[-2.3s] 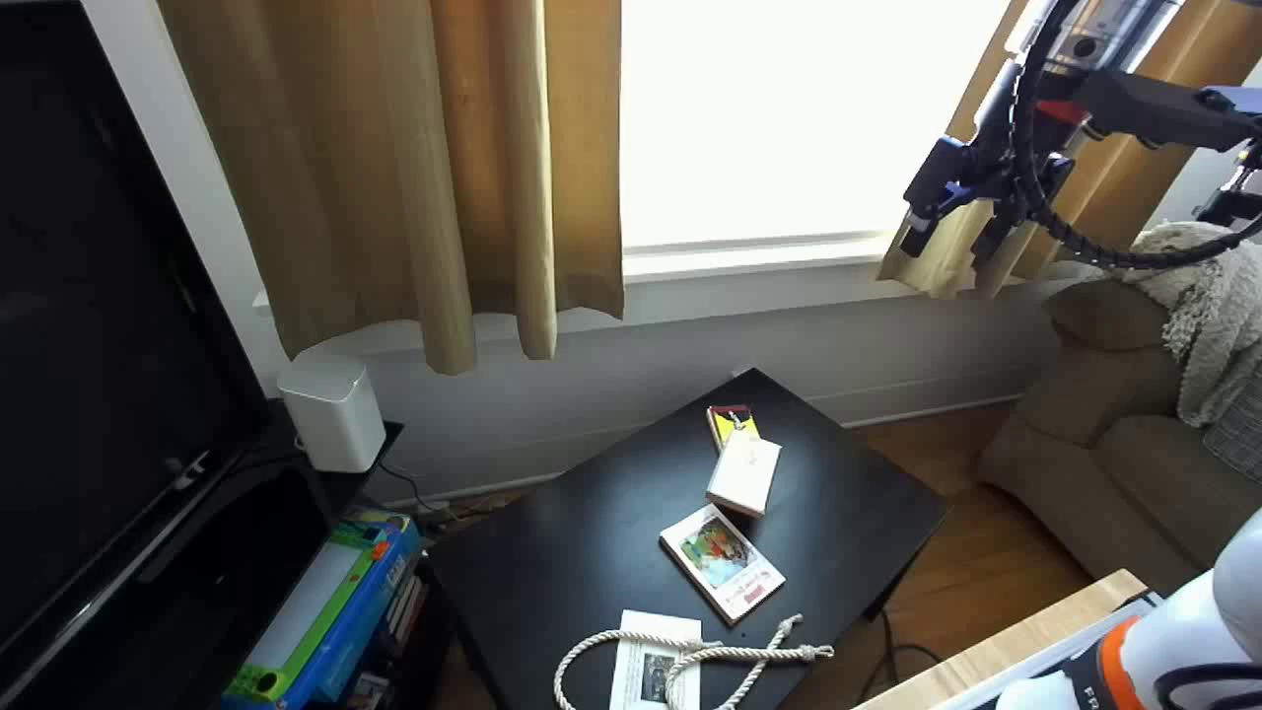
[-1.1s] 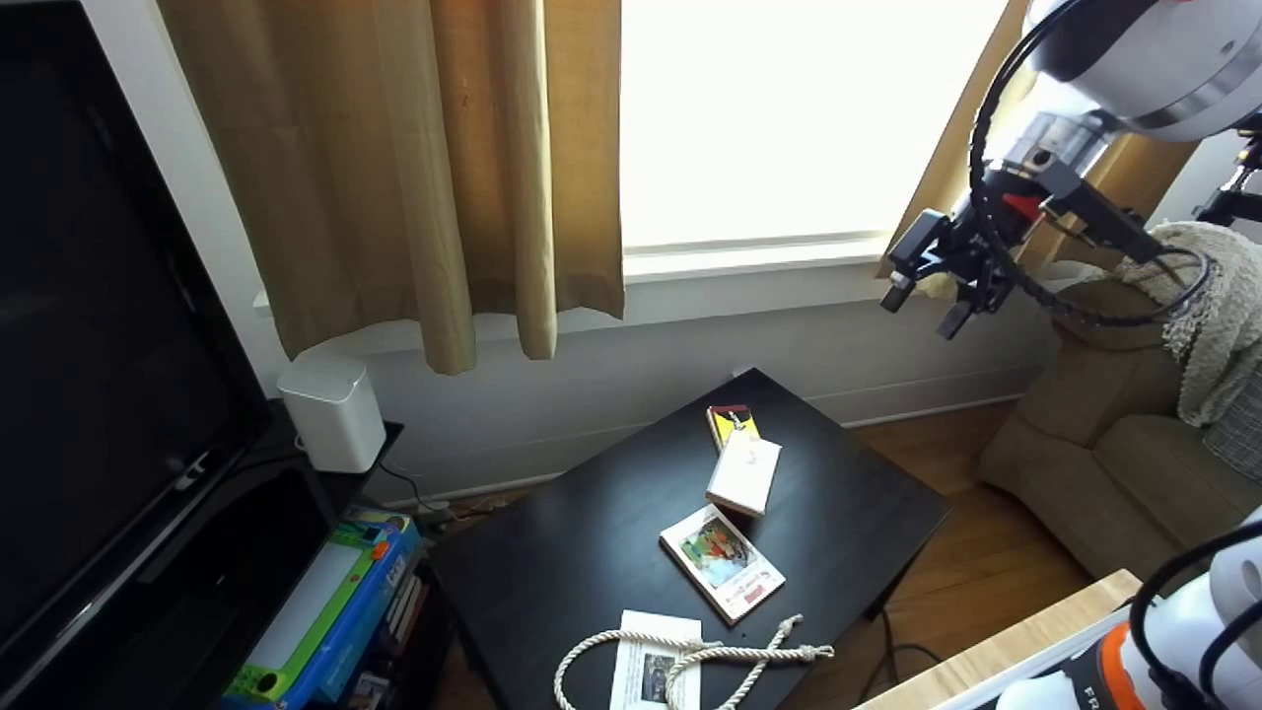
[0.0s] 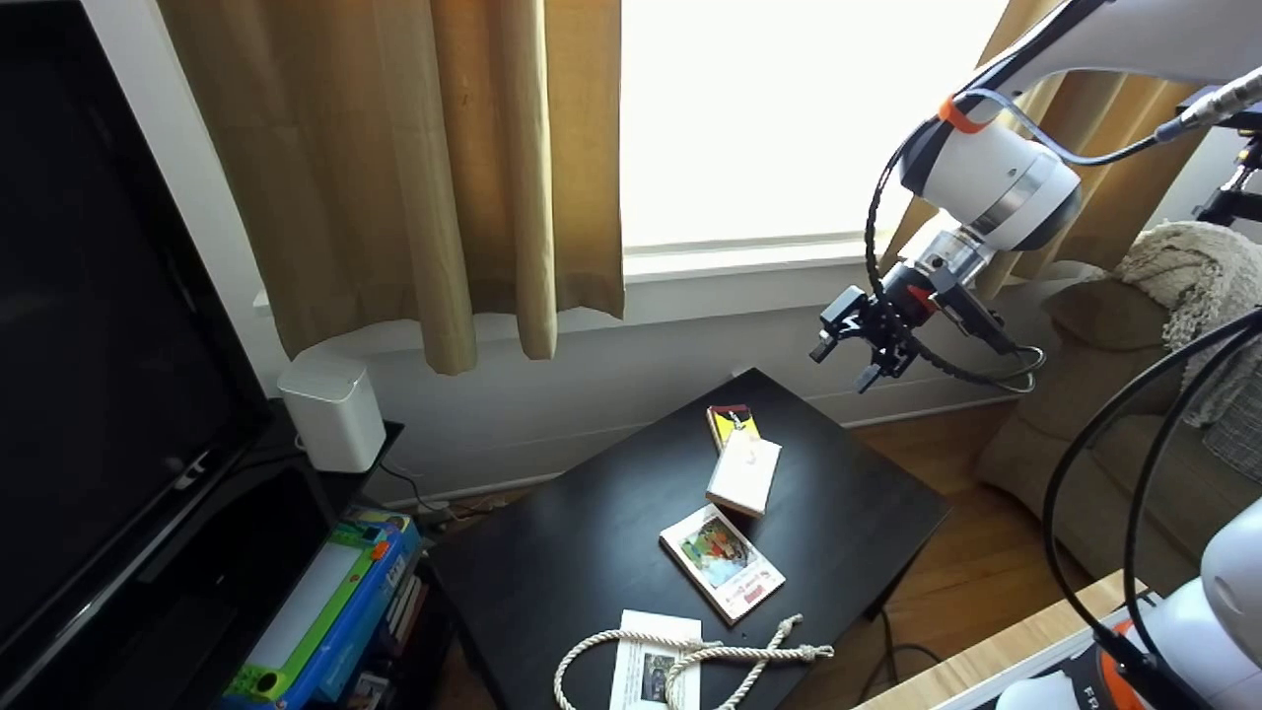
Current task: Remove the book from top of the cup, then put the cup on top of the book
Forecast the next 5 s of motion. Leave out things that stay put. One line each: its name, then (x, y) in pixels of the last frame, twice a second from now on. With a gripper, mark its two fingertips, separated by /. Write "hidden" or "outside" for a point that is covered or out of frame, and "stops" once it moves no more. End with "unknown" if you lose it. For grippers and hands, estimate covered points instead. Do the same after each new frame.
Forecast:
gripper: (856, 391)/(817, 364) (875, 429)/(833, 402) (838, 452)/(799, 429) (821, 462)/(787, 440) (817, 458)/(783, 436) (803, 455)/(774, 429) (795, 466)/(770, 440) (787, 473)/(765, 448) (776, 471)/(757, 448) (771, 470)/(755, 448) (762, 468)/(752, 451)

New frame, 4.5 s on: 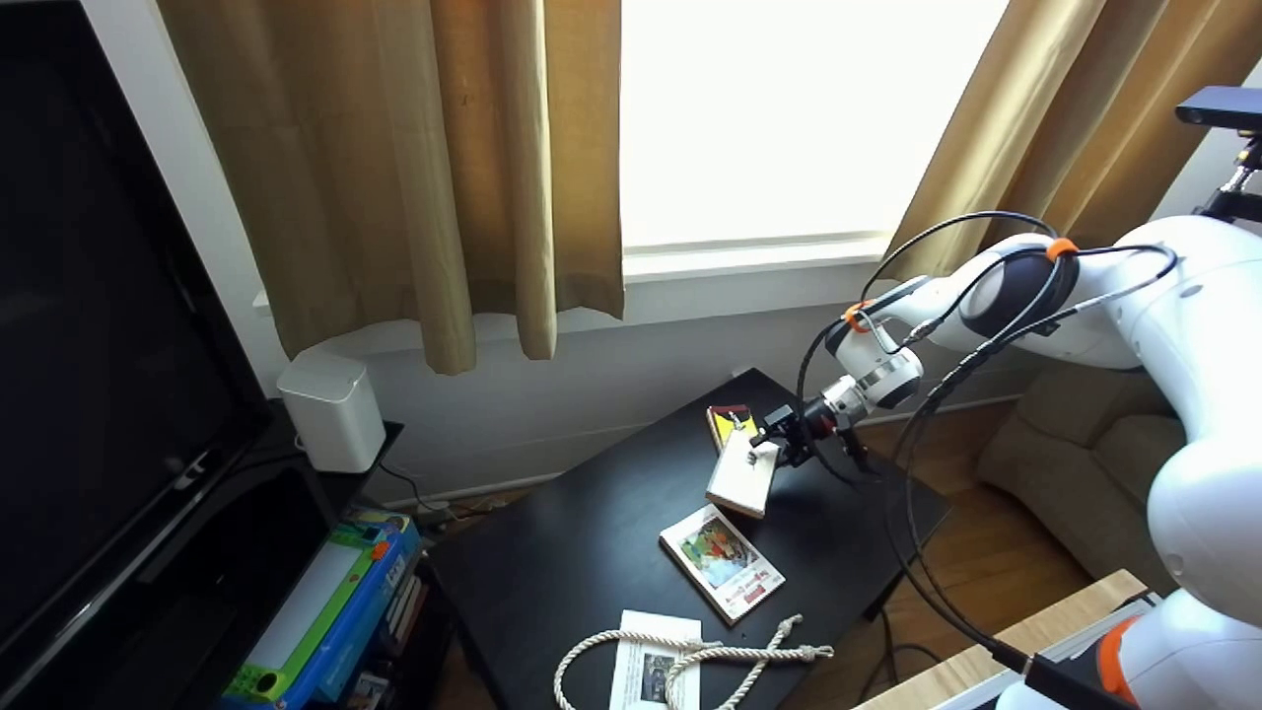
cream paperback book: (743, 473) (742, 472) (741, 470) (740, 464) (741, 457) (751, 448) (773, 436) (800, 453) (816, 479) (818, 501) (816, 515)
gripper: (771, 470)/(754, 449) (762, 468)/(752, 451) (756, 459)/(753, 453) (754, 453)/(752, 447) (754, 443)/(752, 437) (766, 435)/(764, 429) (789, 426)/(788, 419) (818, 441)/(816, 434) (835, 465)/(832, 458) (833, 484)/(829, 479) (841, 495)/(834, 490)

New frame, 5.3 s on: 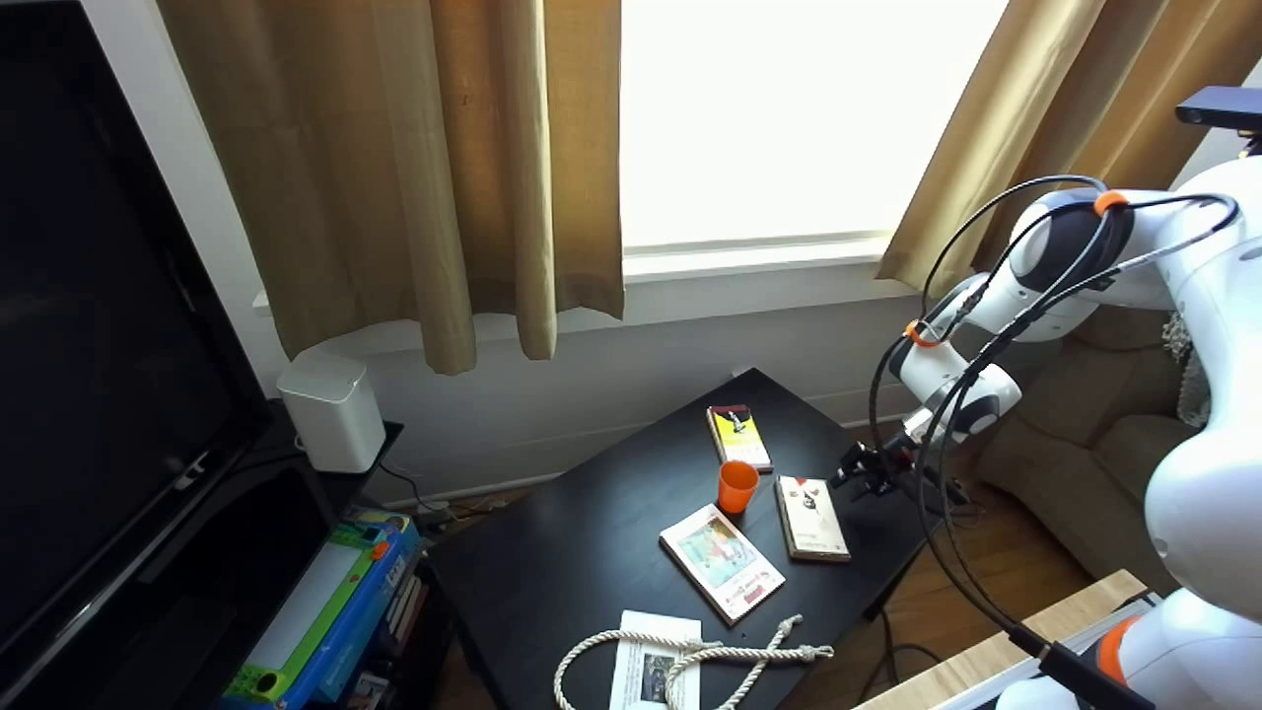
orange plastic cup: (735, 487) (735, 487) (735, 487) (735, 487) (737, 487) (741, 487) (744, 486) (750, 476) (770, 466) (799, 470) (818, 485)
gripper: (851, 499)/(835, 488) (873, 500)/(843, 483) (849, 481)/(815, 465) (808, 478)/(772, 464) (790, 480)/(752, 469) (779, 492)/(747, 486) (771, 493)/(760, 491) (764, 482)/(763, 482) (785, 466)/(783, 465) (825, 473)/(823, 473) (838, 488)/(836, 488)

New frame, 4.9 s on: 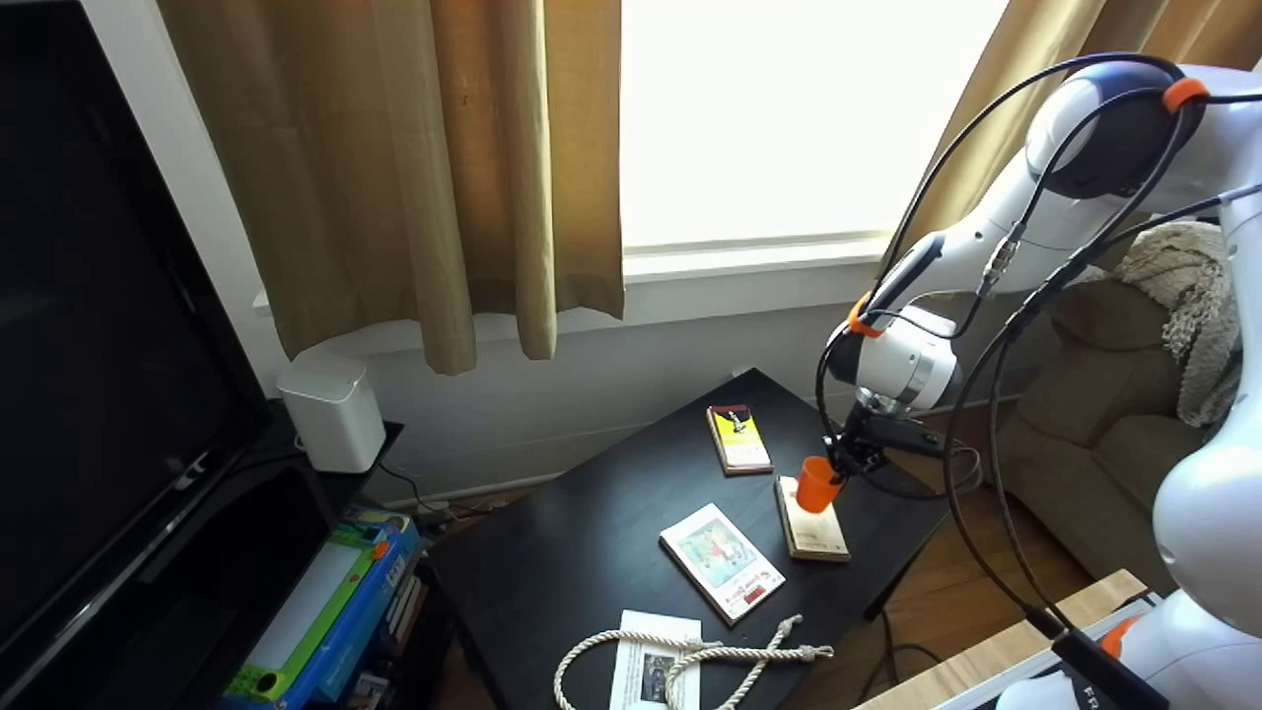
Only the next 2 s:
gripper: (838, 487)/(836, 487) (839, 499)/(837, 499) (845, 497)/(832, 496) (863, 473)/(826, 467) (880, 446)/(835, 437)

